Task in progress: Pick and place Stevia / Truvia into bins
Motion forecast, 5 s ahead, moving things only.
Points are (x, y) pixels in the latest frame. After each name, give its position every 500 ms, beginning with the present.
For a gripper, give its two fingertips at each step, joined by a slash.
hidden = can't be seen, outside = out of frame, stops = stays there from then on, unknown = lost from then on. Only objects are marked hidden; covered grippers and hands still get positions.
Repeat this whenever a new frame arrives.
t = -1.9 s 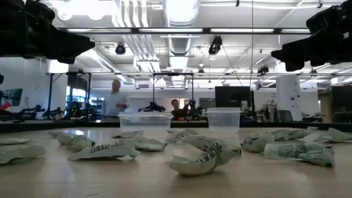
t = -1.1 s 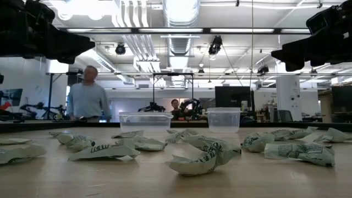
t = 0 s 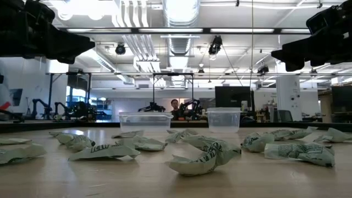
robot's left gripper: (95, 51)/(90, 48) (95, 51)/(90, 48) (95, 51)/(90, 48) (95, 50)/(90, 48) (95, 49)/(91, 46) (95, 49)/(90, 46) (94, 51)/(90, 44) (87, 23)/(76, 15) (103, 5)/outside (113, 66)/(107, 69) (77, 97)/(67, 101)
robot's right gripper: (282, 49)/(272, 54) (282, 48)/(272, 54) (281, 33)/(271, 40) (283, 17)/(273, 24) (282, 20)/(272, 30) (281, 27)/(271, 37) (281, 32)/(271, 43) (281, 35)/(271, 45) (279, 44)/(270, 53) (281, 42)/(269, 48) (287, 38)/(273, 46)

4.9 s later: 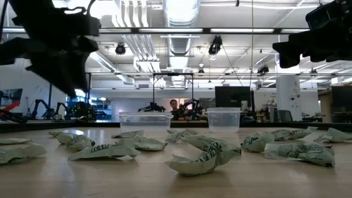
small green sweetener packet: (57, 134) (57, 134) (57, 134) (58, 134) (75, 125) (114, 99) (138, 99) (147, 113) (147, 123) (147, 129) (147, 129)
robot's left gripper: (84, 93)/(74, 98) (76, 108)/(66, 112) (71, 122)/(61, 124) (65, 135)/(54, 139) (62, 136)/(62, 136) (125, 87)/(125, 88) (136, 102)/(136, 102) (147, 108)/(147, 110) (138, 87)/(137, 90) (130, 73)/(128, 75) (128, 75)/(126, 77)
robot's right gripper: (287, 39)/(273, 46) (287, 38)/(273, 46) (287, 39)/(273, 47) (286, 42)/(273, 50) (286, 43)/(272, 51) (286, 43)/(272, 51) (285, 45)/(272, 53) (285, 46)/(272, 54) (286, 67)/(272, 74) (294, 95)/(281, 99) (306, 117)/(292, 116)

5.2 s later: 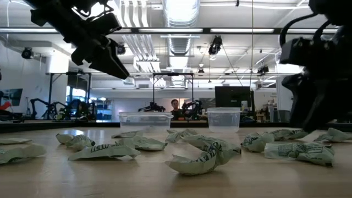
twisted green sweetener packet: (301, 133) (300, 134) (293, 133) (262, 101) (229, 85) (223, 101) (222, 128) stops
robot's left gripper: (128, 75)/(126, 77) (127, 75)/(125, 77) (127, 75)/(126, 77) (127, 75)/(126, 77) (127, 75)/(126, 77) (127, 75)/(126, 77) (127, 75)/(125, 77) (118, 89)/(112, 89) (138, 110)/(133, 113) (140, 128)/(136, 133) (132, 135)/(130, 136)
robot's right gripper: (305, 132)/(292, 128) (300, 136)/(290, 130) (295, 134)/(294, 133) (264, 100)/(264, 100) (230, 88)/(230, 88) (226, 103)/(226, 103) (222, 100)/(223, 99) (224, 79)/(224, 77) (228, 74)/(227, 73) stops

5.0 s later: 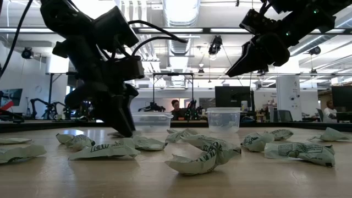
flat green sweetener packet: (125, 134) (131, 124) (137, 114) (143, 108) (148, 117) (153, 127) stops
crumpled green sweetener packet: (279, 135) (279, 135) (279, 135) (279, 135) (279, 135) (279, 135) (279, 135) (277, 132) (275, 128) (272, 125) (240, 77)
robot's left gripper: (132, 135)/(130, 136) (151, 109)/(151, 110) (150, 100)/(150, 100) (145, 105)/(145, 106) (143, 102)/(144, 107) (130, 89)/(130, 93) (121, 64)/(120, 66) (114, 53)/(112, 53) stops
robot's right gripper: (229, 76)/(228, 75) (229, 76)/(228, 75) (229, 75)/(228, 75) (229, 76)/(228, 75) (230, 76)/(229, 76) (267, 87)/(262, 89) (275, 122)/(269, 122) (274, 137)/(266, 136) (265, 133)/(263, 133) (261, 125)/(261, 125) (230, 75)/(230, 75)

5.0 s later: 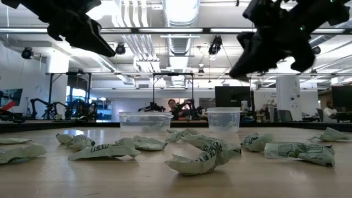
crumpled green sweetener packet: (240, 77) (229, 91) (224, 99) (222, 118) (223, 126) stops
crumpled green sweetener packet: (66, 139) (66, 139) (66, 139) (66, 139) (66, 139) (66, 139) (66, 139) (68, 138) (67, 135) (78, 131) (109, 90)
robot's left gripper: (114, 54)/(112, 54) (115, 53)/(113, 54) (115, 53)/(113, 54) (115, 53)/(113, 54) (102, 93)/(92, 92) (86, 121)/(73, 121) (71, 132)/(54, 135) (75, 143)/(58, 147) (74, 142)/(73, 143) (83, 133)/(83, 133) (114, 90)/(114, 90)
robot's right gripper: (230, 75)/(230, 75) (216, 82)/(216, 82) (215, 100)/(215, 100) (215, 99)/(215, 97) (221, 72)/(219, 71) (227, 54)/(225, 54) (227, 56)/(225, 56) stops

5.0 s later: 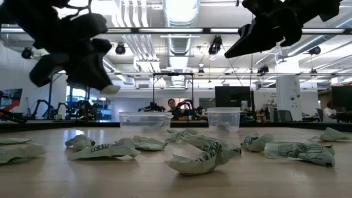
crumpled green sweetener packet: (109, 90) (122, 72) (137, 75) (141, 96) (142, 109) (139, 121) (136, 125) stops
robot's left gripper: (114, 90)/(114, 90) (124, 72)/(124, 72) (139, 76)/(139, 76) (140, 102)/(140, 102) (141, 105)/(141, 105) (141, 102)/(141, 106) (133, 79)/(132, 82) (112, 66)/(108, 67) (90, 97)/(83, 99) (90, 104)/(83, 106) (90, 102)/(84, 104)
robot's right gripper: (227, 56)/(226, 57) (227, 57)/(226, 57) (227, 57)/(226, 57) (227, 57)/(226, 57) (228, 59)/(227, 59) (230, 61)/(228, 61) (231, 63)/(230, 63) (232, 65)/(231, 65) (232, 65)/(231, 66) (282, 100)/(278, 101) (315, 111)/(310, 112)

